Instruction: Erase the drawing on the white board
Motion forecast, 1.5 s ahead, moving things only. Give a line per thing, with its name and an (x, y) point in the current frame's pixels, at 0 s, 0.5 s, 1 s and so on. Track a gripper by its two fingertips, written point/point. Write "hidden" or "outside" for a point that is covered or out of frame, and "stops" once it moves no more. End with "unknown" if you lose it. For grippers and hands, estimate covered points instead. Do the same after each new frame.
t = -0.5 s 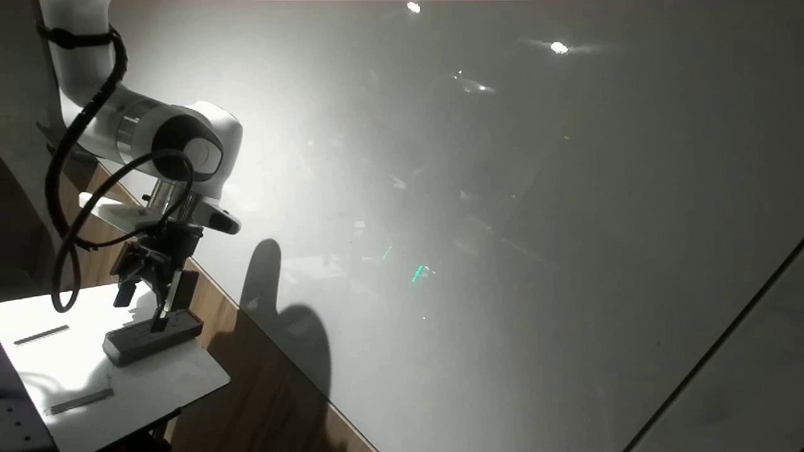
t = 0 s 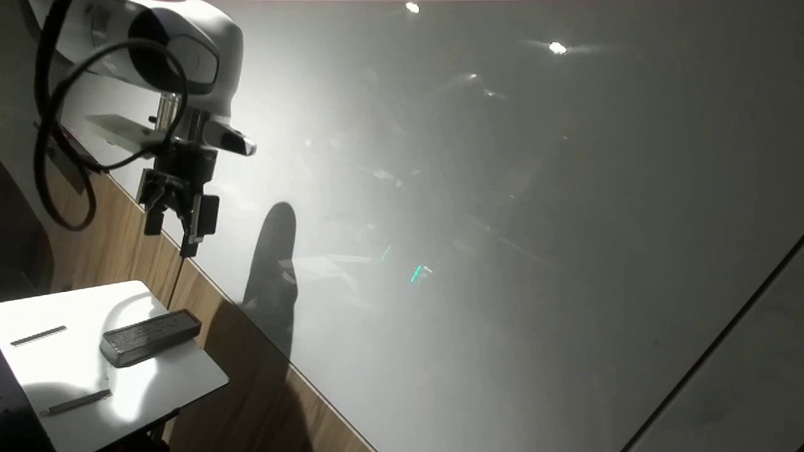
gripper: (193, 255)/(156, 236) (210, 175)/(169, 160) (206, 163)/(166, 145) (206, 163)/(166, 145)

